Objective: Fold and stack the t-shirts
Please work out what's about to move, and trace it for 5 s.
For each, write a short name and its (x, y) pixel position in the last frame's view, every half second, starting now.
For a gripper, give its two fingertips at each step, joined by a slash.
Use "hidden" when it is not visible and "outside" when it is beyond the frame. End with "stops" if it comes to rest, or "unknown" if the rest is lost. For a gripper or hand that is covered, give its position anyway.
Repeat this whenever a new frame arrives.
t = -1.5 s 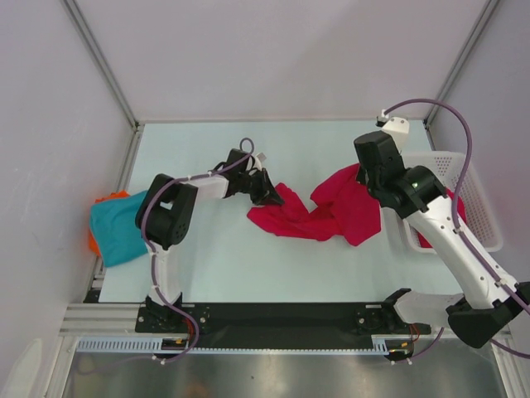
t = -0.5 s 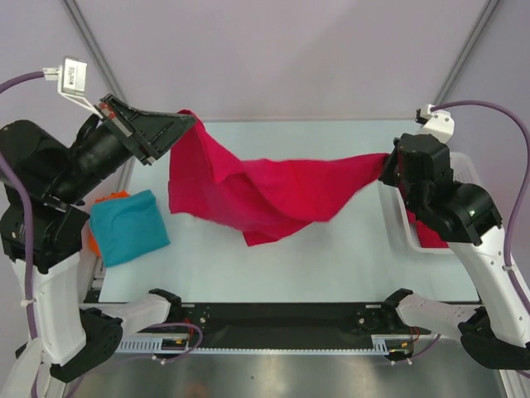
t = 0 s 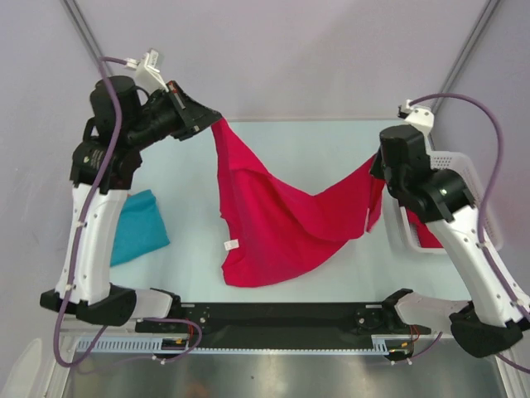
robot's left gripper: (220, 113)/(220, 113) (222, 142)/(222, 142) (218, 144)/(218, 144) (217, 145)/(217, 145) (214, 143)/(214, 143) (212, 143)/(212, 143) (200, 140)/(200, 140) (200, 145)/(200, 145) stops
robot's right gripper: (381, 158)/(381, 158) (345, 185)/(353, 186) (328, 192)/(337, 192) (330, 220)/(339, 220) (327, 226)/(333, 225) (325, 206)/(325, 206) (317, 159)/(318, 159) (312, 176)/(318, 175) (315, 188)/(320, 186) (314, 182)/(320, 181) (316, 172)/(320, 172)

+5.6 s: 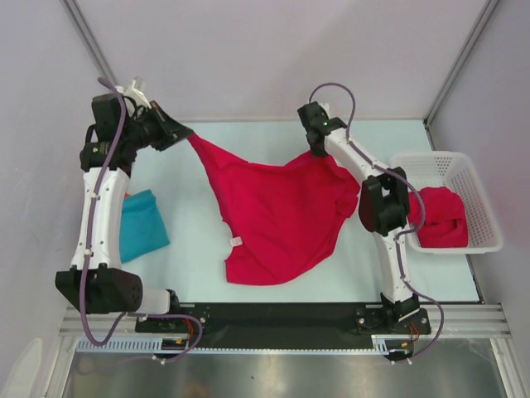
red t-shirt: (278, 211) (268, 168) (250, 190) (250, 214) (277, 190) (266, 188) (272, 192) stops
robot's left gripper: (192, 131)/(192, 131) (160, 90)/(160, 90) (119, 117)/(119, 117) (140, 107)/(140, 107) (164, 118)/(164, 118) (168, 109)/(168, 109) (161, 126)/(171, 107) (180, 148)/(195, 130) (220, 218)/(241, 207) (236, 256)/(259, 251) (234, 278)/(259, 275)
robot's right gripper: (326, 153)/(326, 153) (348, 81)/(348, 81) (348, 128)/(348, 128) (382, 113)/(382, 113) (354, 119)/(354, 119) (343, 142)/(343, 142) (361, 132)/(370, 134) (356, 142)/(365, 145) (366, 172)/(376, 175) (368, 172)/(378, 175) (369, 178)/(379, 182)

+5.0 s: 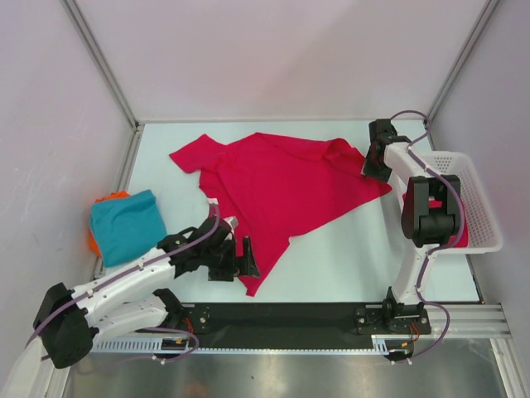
robot's left gripper: (234, 279)/(259, 275) (240, 294)/(264, 290) (259, 287)/(274, 284) (250, 240)/(253, 239) (226, 224)/(235, 220) (230, 277)/(250, 272) (238, 287)/(254, 287) (256, 283)/(277, 284) (269, 290)/(269, 290) (261, 283)/(271, 283) (261, 284)/(272, 284)
robot's right gripper: (369, 178)/(379, 182) (368, 179)/(378, 182) (369, 179)/(379, 181) (371, 175)/(381, 179) (367, 178)/(378, 180) (359, 180)/(370, 183) (357, 181)/(368, 183) (362, 181)/(372, 183) (363, 183)/(374, 185) stops

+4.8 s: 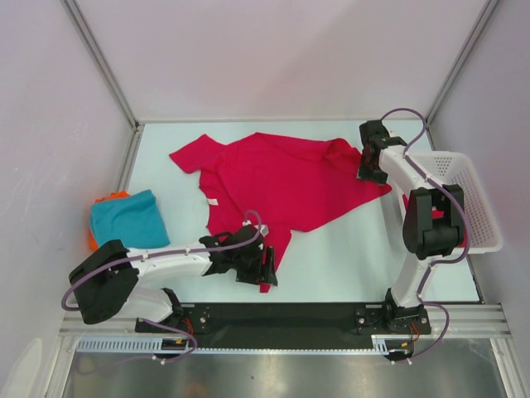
red t-shirt: (272, 192) (272, 192) (277, 183) (275, 179) (275, 178) (275, 178) (275, 178) (275, 178) (275, 178) (272, 173) (273, 172)
robot's left gripper: (259, 282)/(276, 283) (267, 285)/(267, 285) (248, 206)/(248, 206) (224, 205)/(224, 205) (218, 213)/(235, 203) (220, 215)/(236, 206) (229, 204)/(243, 195) (239, 199)/(240, 198) (236, 186)/(236, 186) (221, 165)/(221, 165) (212, 172)/(212, 172)
robot's right gripper: (366, 181)/(377, 184) (369, 182)/(379, 184) (371, 179)/(383, 181) (361, 180)/(372, 182) (357, 183)/(368, 185) (355, 184)/(366, 186) (357, 186)/(368, 187) (356, 189)/(367, 190) (364, 192)/(376, 193) (353, 168)/(365, 170) (362, 184)/(374, 184)

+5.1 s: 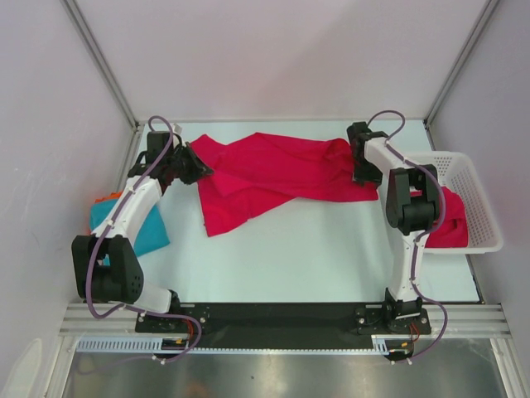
red t-shirt: (273, 172) (273, 172) (273, 172) (269, 167) (265, 152) (265, 122) (265, 93) (263, 110) (258, 189) (257, 183) (257, 162)
robot's left gripper: (212, 172)/(212, 172) (212, 174)/(212, 174) (211, 173)/(211, 173) (203, 157)/(203, 157) (168, 154)/(168, 154) (167, 115)/(167, 115) (183, 76)/(183, 76) (130, 46)/(130, 46) (188, 183)/(188, 183) (186, 175)/(186, 175) (186, 126)/(186, 126)
robot's right gripper: (365, 186)/(377, 187) (370, 198)/(381, 199) (374, 197)/(374, 197) (373, 172)/(373, 172) (401, 134)/(401, 134) (381, 109)/(381, 109) (400, 92)/(400, 92) (424, 76)/(424, 76) (357, 195)/(357, 195) (353, 184)/(353, 184) (358, 97)/(358, 97)

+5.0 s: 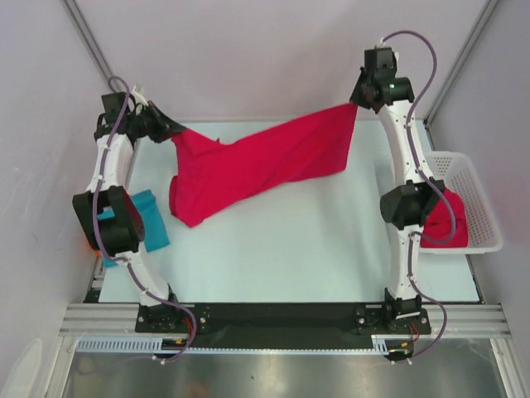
red t-shirt: (257, 162) (258, 167) (284, 182) (273, 170) (267, 127) (250, 129) (256, 178) (257, 179) (258, 187) (259, 197) (260, 194)
robot's left gripper: (186, 128)/(186, 128) (191, 126)/(191, 126) (186, 175)/(186, 175) (185, 58)/(185, 58) (178, 62)/(178, 62) (147, 22)/(147, 22) (202, 174)/(202, 174) (201, 188)/(201, 188) (195, 215)/(195, 215) (199, 235)/(199, 235) (182, 213)/(182, 213)
robot's right gripper: (357, 100)/(357, 100) (369, 146)/(369, 146) (412, 137)/(412, 137) (367, 104)/(367, 104) (370, 78)/(370, 78) (385, 61)/(385, 61) (330, 189)/(330, 189) (337, 207)/(337, 207) (354, 223)/(354, 223) (361, 234)/(361, 234) (376, 217)/(376, 217)

